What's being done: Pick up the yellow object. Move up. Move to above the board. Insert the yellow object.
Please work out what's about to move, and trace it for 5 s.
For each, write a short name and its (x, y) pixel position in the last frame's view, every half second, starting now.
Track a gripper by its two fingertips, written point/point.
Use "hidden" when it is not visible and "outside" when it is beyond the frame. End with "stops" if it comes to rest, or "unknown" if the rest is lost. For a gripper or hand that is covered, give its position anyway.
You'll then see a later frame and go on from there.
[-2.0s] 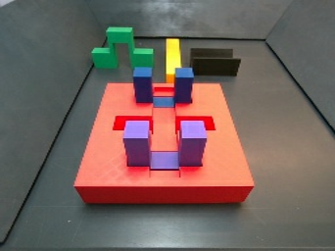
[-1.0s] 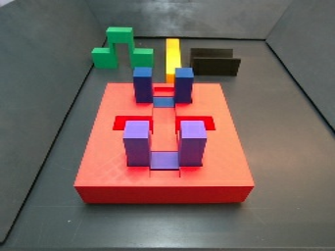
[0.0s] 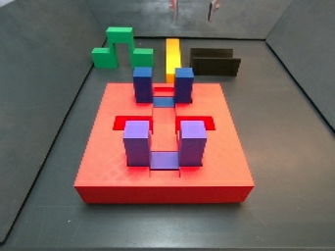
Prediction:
gripper: (209, 20)/(176, 20) (204, 37)/(173, 36) (198, 46)/(167, 45) (193, 52)/(163, 50) (191, 56)/(161, 54) (187, 60)/(158, 57) (185, 63)/(156, 60) (179, 62)/(161, 60) (179, 61)/(166, 60) (178, 60)/(165, 59) (180, 58)/(167, 57)

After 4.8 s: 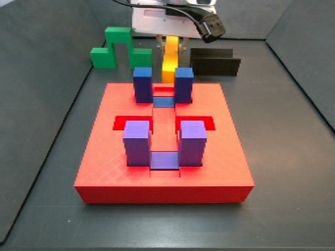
yellow bar: (170, 59) (175, 49) (174, 6) hidden hidden hidden hidden (173, 17) (175, 44) (168, 68) (163, 87)
gripper: (178, 59)/(165, 58) (182, 47)/(168, 46) (183, 7)/(167, 6) outside outside outside outside outside (182, 48)/(153, 50) (177, 74)/(151, 75) (173, 79)/(148, 80)

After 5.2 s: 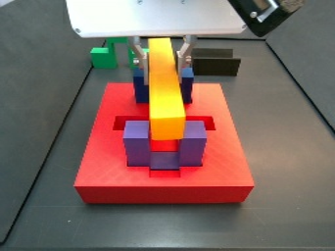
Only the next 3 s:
yellow bar: (164, 87) (168, 91) (167, 94) (163, 96) (162, 108) (164, 116) (166, 121)
gripper: (175, 80)/(150, 81) (181, 83)/(156, 84) (177, 86)/(152, 86) (173, 88)/(149, 89) (174, 97)/(148, 98) (173, 104)/(149, 104) (177, 114)/(154, 114)

